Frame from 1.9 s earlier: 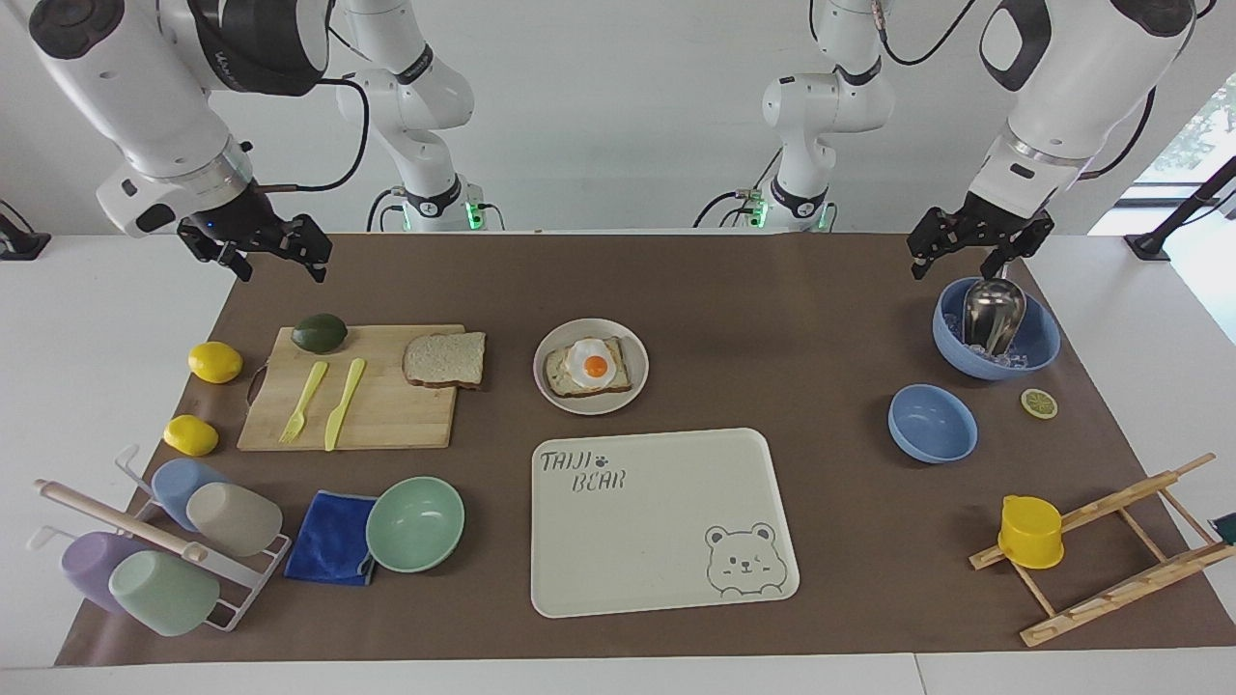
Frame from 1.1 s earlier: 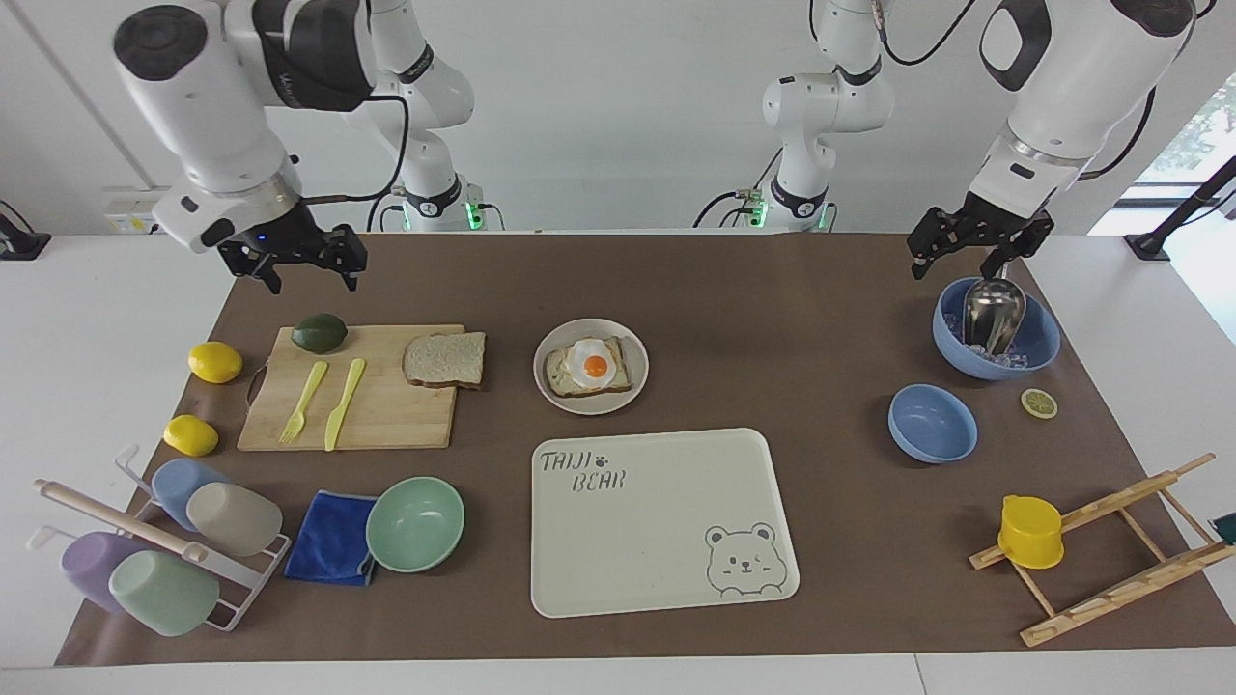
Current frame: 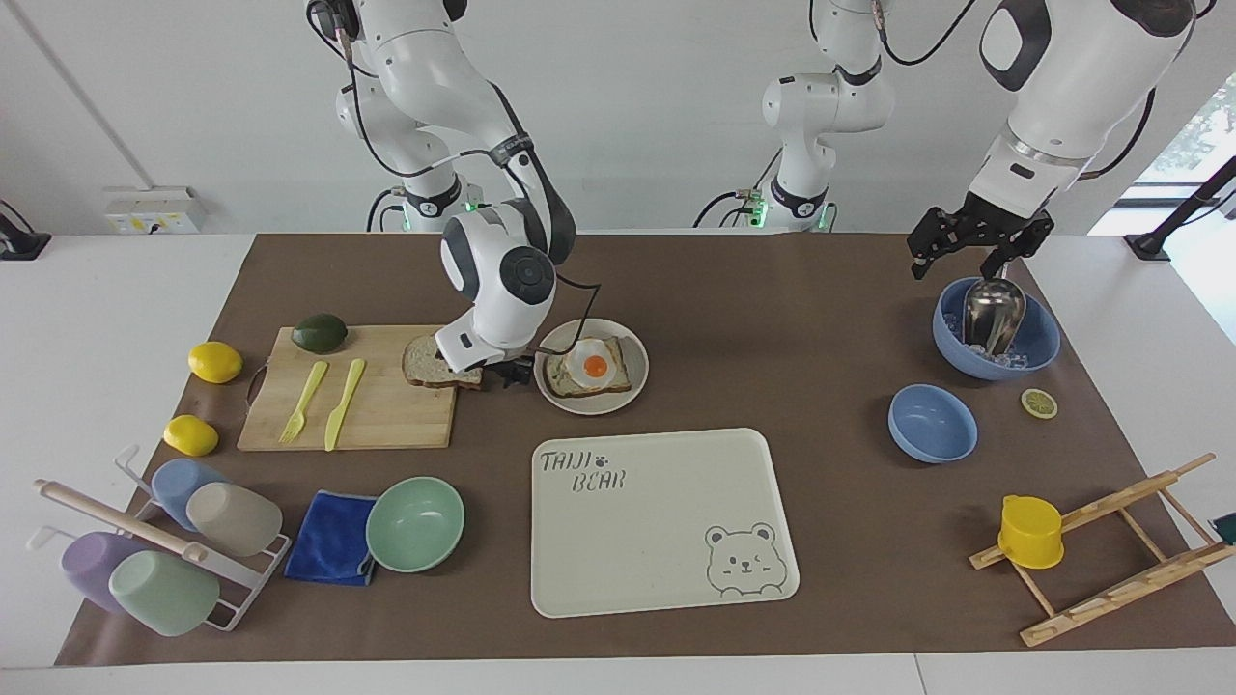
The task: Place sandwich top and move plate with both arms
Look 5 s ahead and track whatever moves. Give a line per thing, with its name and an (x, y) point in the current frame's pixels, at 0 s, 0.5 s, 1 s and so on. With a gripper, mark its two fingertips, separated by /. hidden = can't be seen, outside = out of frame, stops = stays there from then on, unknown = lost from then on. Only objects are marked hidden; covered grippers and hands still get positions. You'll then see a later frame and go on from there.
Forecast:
plain bread slice: (444, 359) (444, 359) (444, 359) (444, 359) (438, 359) (485, 342) (552, 344) (570, 355) stops
robot's right gripper: (455, 369)/(505, 384) (452, 357)/(501, 372) (453, 355)/(500, 366) (442, 356)/(488, 366) (452, 359)/(466, 363) (480, 337)/(487, 339) (557, 329)/(562, 330) (585, 344)/(591, 344) (593, 350)/(604, 352) (589, 345)/(638, 354) (556, 344)/(612, 354)

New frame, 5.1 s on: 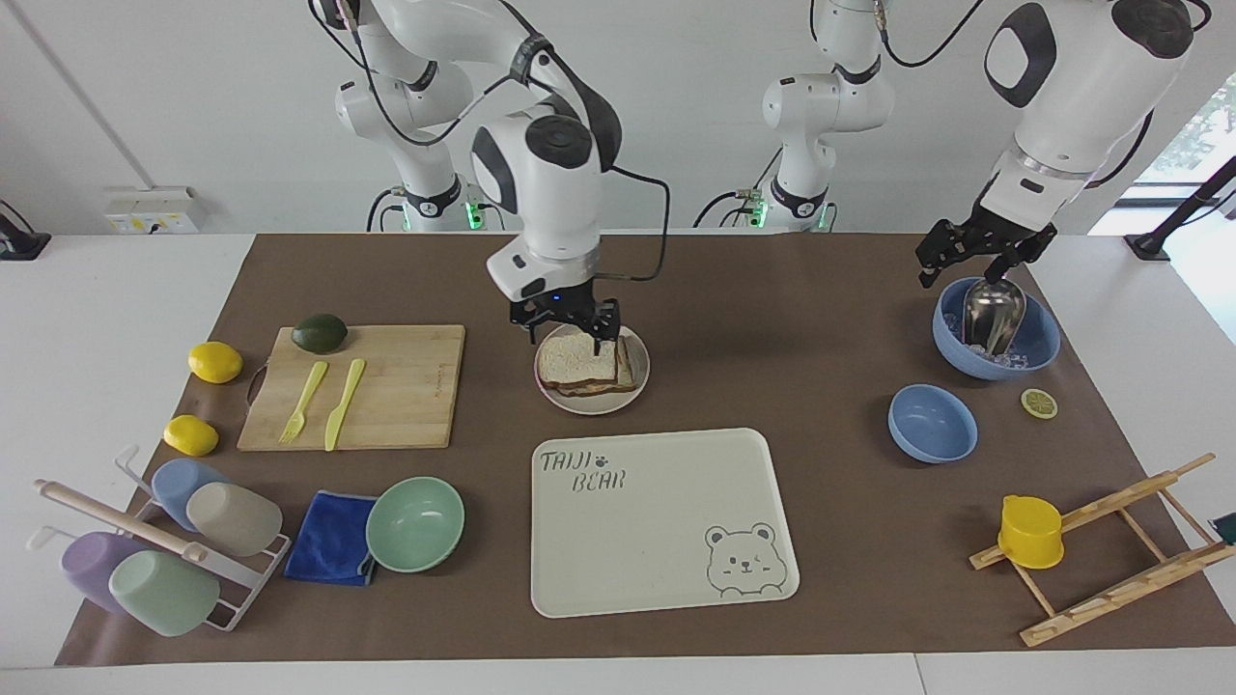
plain bread slice: (577, 359) (577, 359) (577, 359) (577, 359) (577, 359) (577, 359) (577, 359) (578, 358) (579, 356) (583, 359) (610, 379)
round white plate: (591, 365) (591, 365) (591, 365) (591, 365) (591, 365) (591, 365) (591, 365) (591, 365) (592, 363) (598, 366) (625, 385)
bread slice with fried egg: (589, 367) (589, 367) (589, 367) (589, 367) (589, 367) (589, 367) (589, 367) (589, 366) (590, 365) (596, 368) (624, 387)
robot's left gripper: (929, 282)/(990, 278) (816, 317)/(871, 313) (698, 361)/(747, 359) (660, 374)/(706, 373) (648, 366)/(690, 367) (636, 358)/(677, 359) (640, 358)/(662, 359) (639, 355)/(655, 356) (646, 356)/(647, 356) (647, 355)/(648, 355) (679, 365)/(680, 365)
robot's right gripper: (535, 341)/(592, 351) (393, 296)/(457, 304) (311, 254)/(378, 259) (327, 269)/(393, 270) (317, 269)/(383, 271) (294, 268)/(360, 270) (283, 263)/(350, 263) (270, 260)/(338, 260) stops

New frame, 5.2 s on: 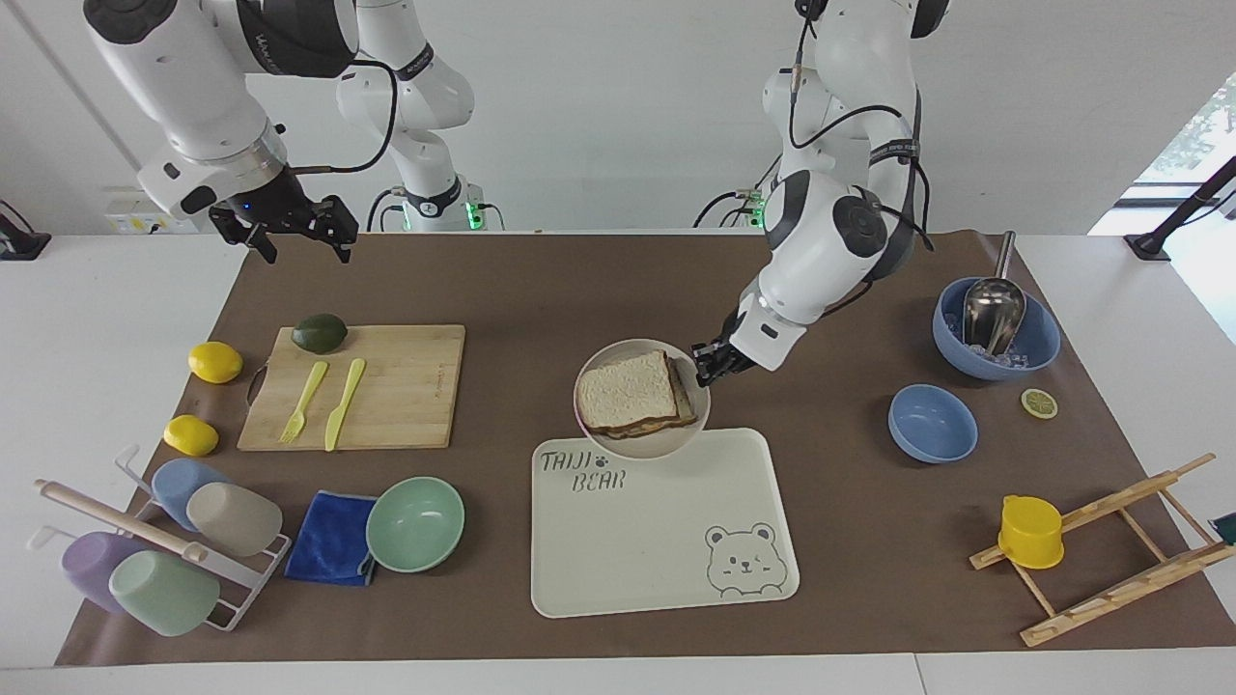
plain bread slice: (628, 392) (645, 463) (651, 490) stops
round white plate: (641, 398) (661, 467) (666, 496) stops
bread slice with fried egg: (641, 400) (659, 469) (664, 496) stops
robot's left gripper: (703, 381)/(705, 381) (722, 446)/(724, 445) (728, 476)/(729, 476) (722, 477)/(723, 477) (712, 478)/(745, 476) (750, 473)/(799, 466) (854, 405)/(907, 394) (896, 350)/(952, 337) (923, 260)/(984, 256) (896, 263)/(959, 259) (908, 252)/(973, 248)

